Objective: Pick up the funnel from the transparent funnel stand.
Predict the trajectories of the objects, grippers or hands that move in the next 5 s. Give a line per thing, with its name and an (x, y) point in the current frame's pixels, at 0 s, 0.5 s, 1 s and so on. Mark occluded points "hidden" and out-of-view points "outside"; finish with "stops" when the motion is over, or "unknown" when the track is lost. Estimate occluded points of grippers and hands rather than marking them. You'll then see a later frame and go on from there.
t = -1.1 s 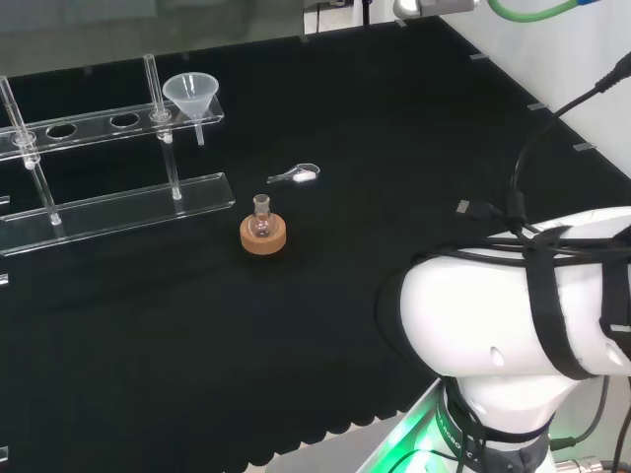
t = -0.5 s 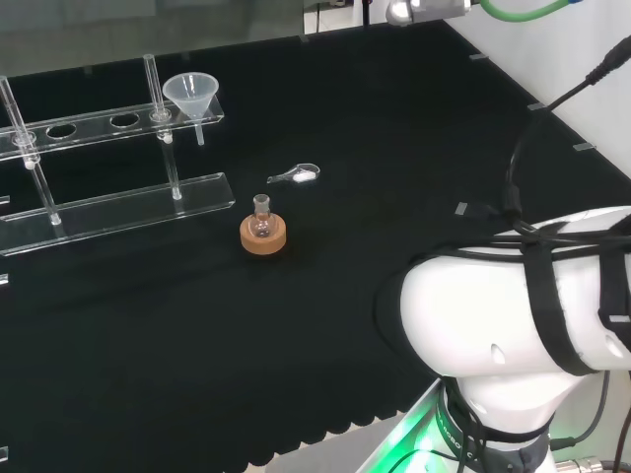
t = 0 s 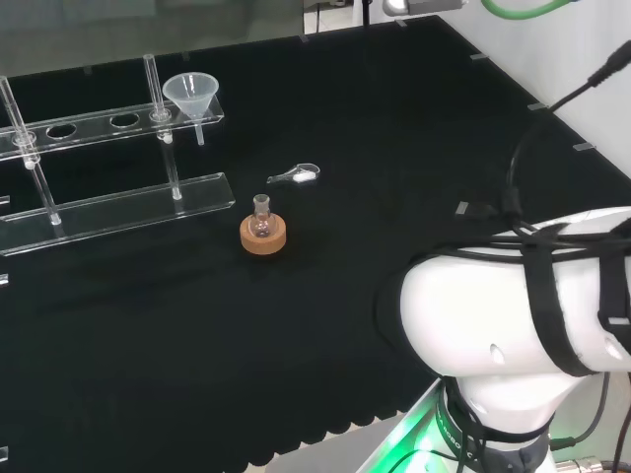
robot's hand: outside outside outside outside (189, 14) (166, 42) (162, 58) (162, 69) (162, 80) (166, 90) (171, 96)

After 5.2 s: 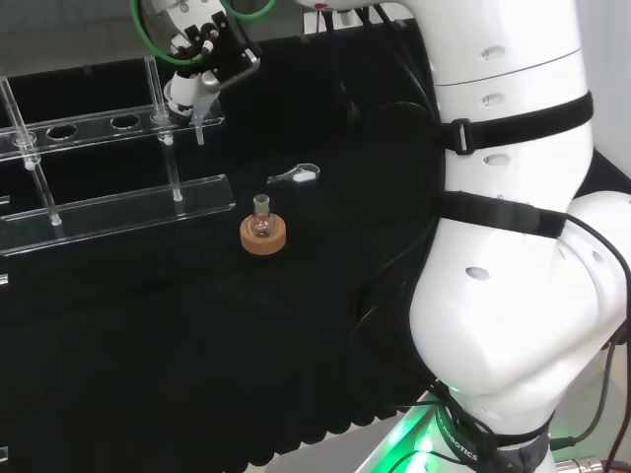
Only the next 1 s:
translucent plastic funnel: (195, 100) (198, 78) (200, 60)
robot's hand: (173, 95) (183, 73) (190, 51)

